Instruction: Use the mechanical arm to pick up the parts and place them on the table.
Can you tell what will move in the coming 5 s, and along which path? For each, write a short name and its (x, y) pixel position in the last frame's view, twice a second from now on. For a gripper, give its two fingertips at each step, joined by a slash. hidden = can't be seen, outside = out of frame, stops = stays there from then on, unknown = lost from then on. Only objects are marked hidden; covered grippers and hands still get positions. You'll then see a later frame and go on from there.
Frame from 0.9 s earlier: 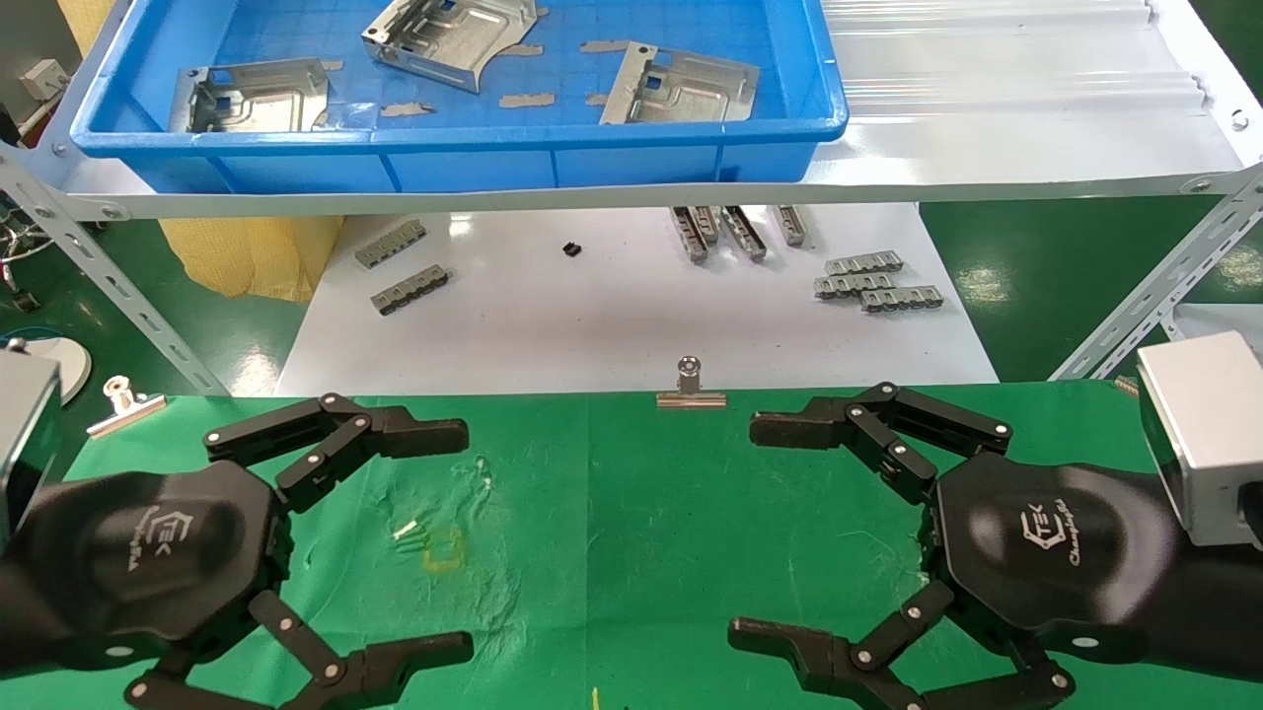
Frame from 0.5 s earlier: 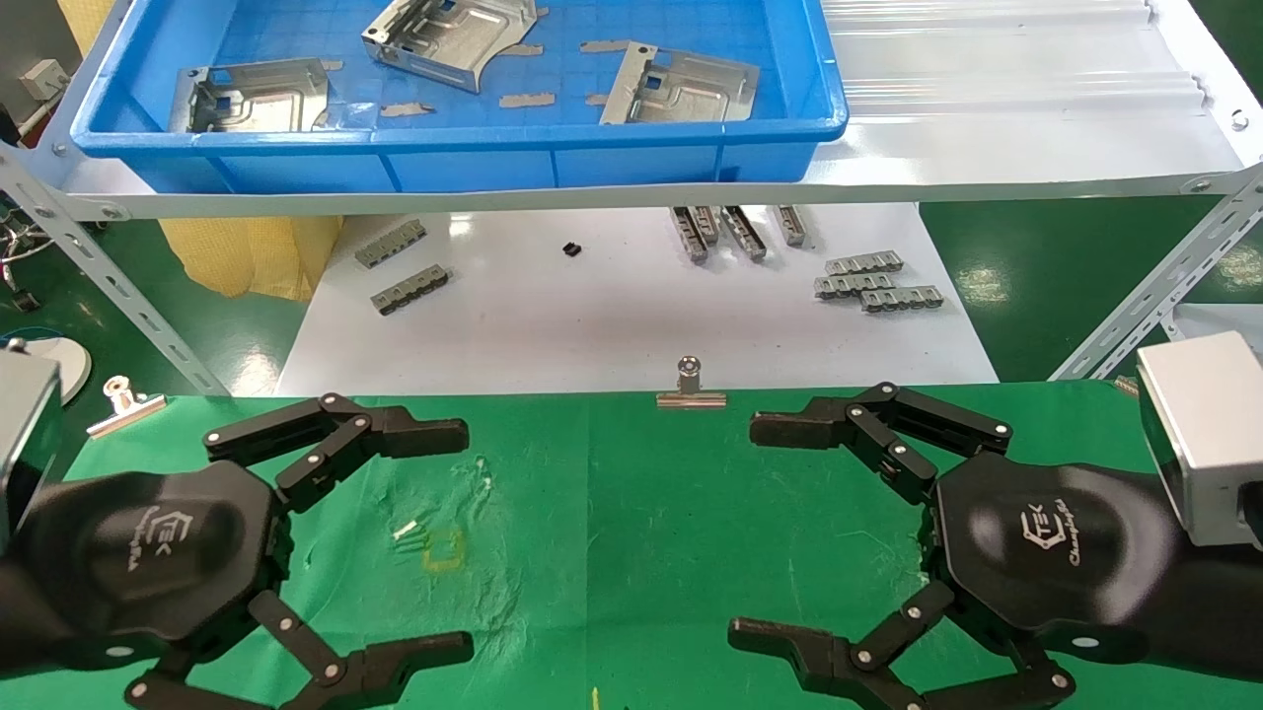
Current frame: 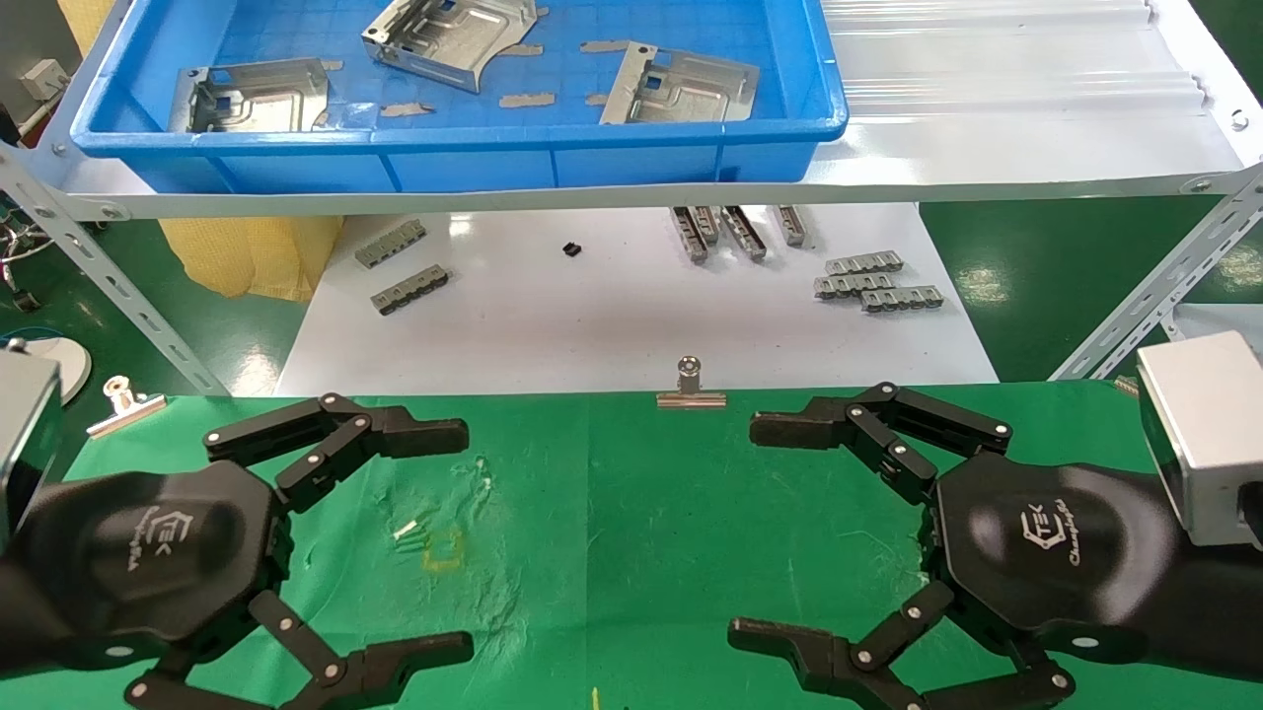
stamped metal bracket: (452, 34) (452, 34) (452, 34) (452, 34) (452, 34) (452, 34) (452, 34) (454, 35) (456, 35) (460, 85) (464, 134)
robot's left gripper: (474, 607)/(466, 437) (474, 607)/(466, 437) (474, 607)/(466, 437) (475, 563)/(463, 399) (512, 153)/(461, 53) outside outside outside outside outside (454, 17)/(446, 4)
robot's right gripper: (813, 605)/(812, 446) (805, 593)/(805, 452) (787, 561)/(789, 474) (779, 528)/(780, 501) (778, 518)/(779, 510) (778, 518)/(779, 510) (778, 519)/(779, 509) (781, 540)/(782, 490) (794, 576)/(796, 463) (810, 601)/(810, 448) (813, 605)/(812, 445)

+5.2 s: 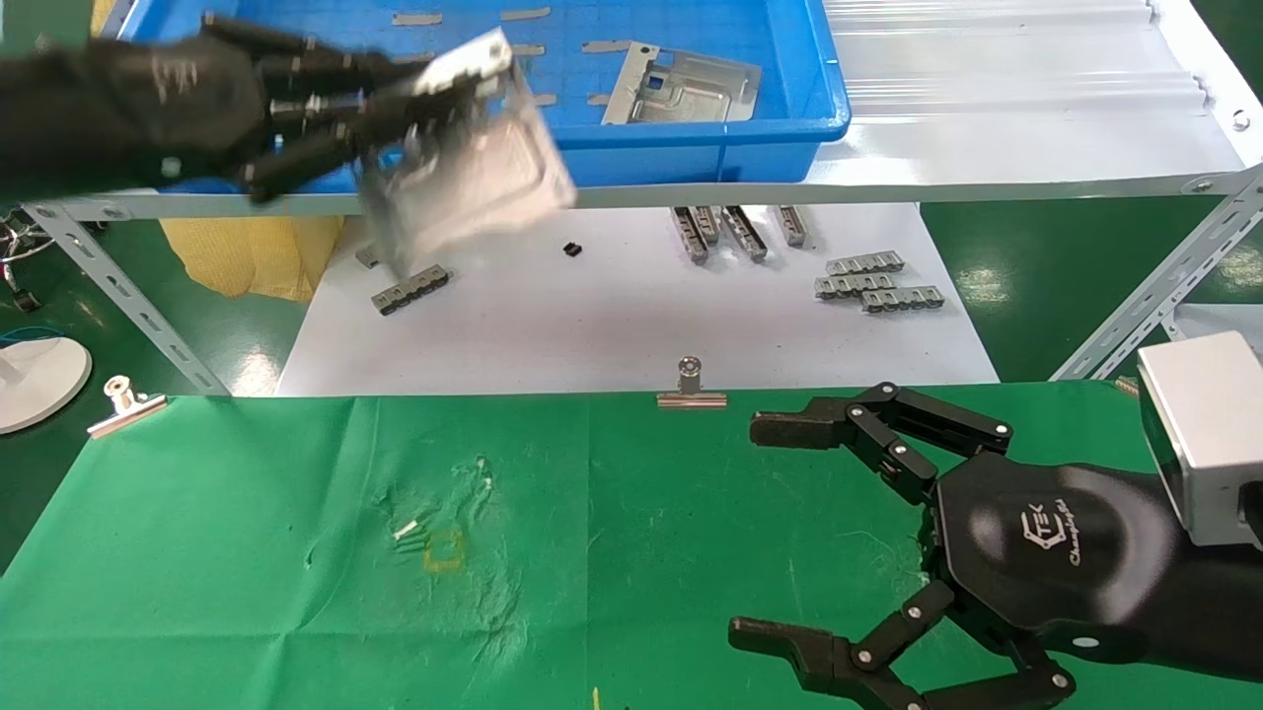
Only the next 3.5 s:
stamped metal bracket: (466, 154) (444, 473) (443, 548) (446, 527) stops
robot's left gripper: (451, 127)/(445, 112) (462, 458)/(463, 444) (457, 484)/(458, 471) (464, 490)/(464, 464) (466, 501)/(459, 442) (471, 496)/(456, 410) (476, 481)/(454, 383) (475, 491)/(453, 377)

